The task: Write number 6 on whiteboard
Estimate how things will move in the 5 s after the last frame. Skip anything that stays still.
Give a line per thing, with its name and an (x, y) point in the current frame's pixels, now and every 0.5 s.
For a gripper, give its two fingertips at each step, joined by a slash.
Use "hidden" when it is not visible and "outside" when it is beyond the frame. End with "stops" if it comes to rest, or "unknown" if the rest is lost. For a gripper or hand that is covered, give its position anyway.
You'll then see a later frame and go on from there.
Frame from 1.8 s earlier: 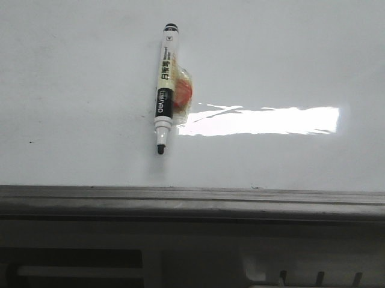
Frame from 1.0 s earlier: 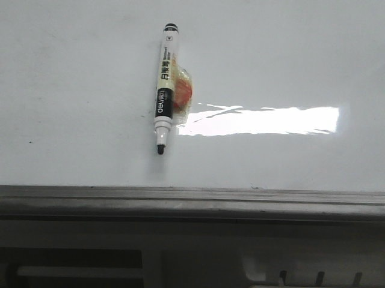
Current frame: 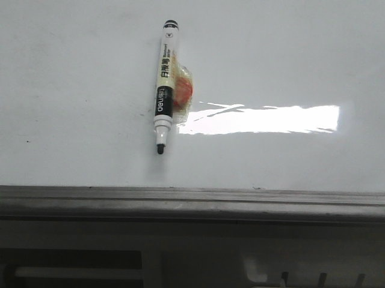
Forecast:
whiteboard marker with taped red magnet: (168, 88) (168, 88) (168, 88) (168, 88) (170, 88) (144, 51) (148, 111) (154, 147) (158, 116) (159, 114) (161, 108)
left gripper: outside outside outside (177, 90)/(122, 107) (177, 128)/(150, 129) (84, 156)/(87, 117) (78, 210)/(84, 164) (81, 241)/(86, 189) (99, 203)/(100, 160) (102, 198)/(101, 156) (107, 198)/(105, 144)
right gripper: outside outside outside outside outside outside outside (299, 174)/(287, 106) (150, 141)/(161, 122) (135, 127)/(152, 114) (126, 112)/(146, 105)

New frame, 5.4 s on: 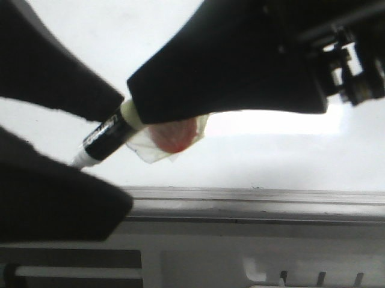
whiteboard marker with taped red magnet: (165, 94) (140, 4) (184, 4) (229, 5) (274, 5) (259, 6) (245, 7) (247, 8) (282, 6) (317, 4) (332, 8)

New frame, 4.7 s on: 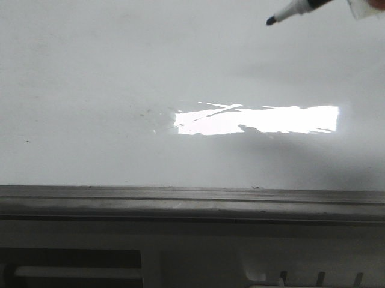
whiteboard marker with taped red magnet: (331, 4) (333, 11) (335, 18) (333, 36) (324, 71) (335, 92) hidden hidden (304, 30) (245, 100) (202, 89)
left gripper: outside outside outside outside outside outside outside outside (87, 123)/(87, 75) (149, 238)/(140, 145) (186, 240)/(185, 179)
right gripper: outside outside outside (335, 27)/(341, 22) (324, 62)/(331, 57) (334, 86)/(341, 80) outside outside (296, 21)/(310, 12) (229, 103)/(242, 86) (177, 90)/(193, 75)

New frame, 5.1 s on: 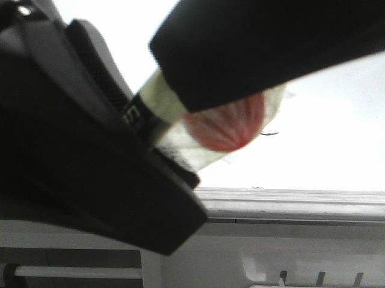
whiteboard marker with taped red magnet: (196, 81) (196, 81) (191, 27) (149, 85) (190, 86) (194, 89) (199, 91) (198, 90) stops
left gripper: (189, 231)/(191, 181) (188, 240)/(194, 191) (220, 129)/(186, 111) (176, 140)/(150, 141) (216, 135)/(196, 141) (228, 133)/(196, 141) (241, 131)/(196, 141) (211, 87)/(153, 103) outside outside outside

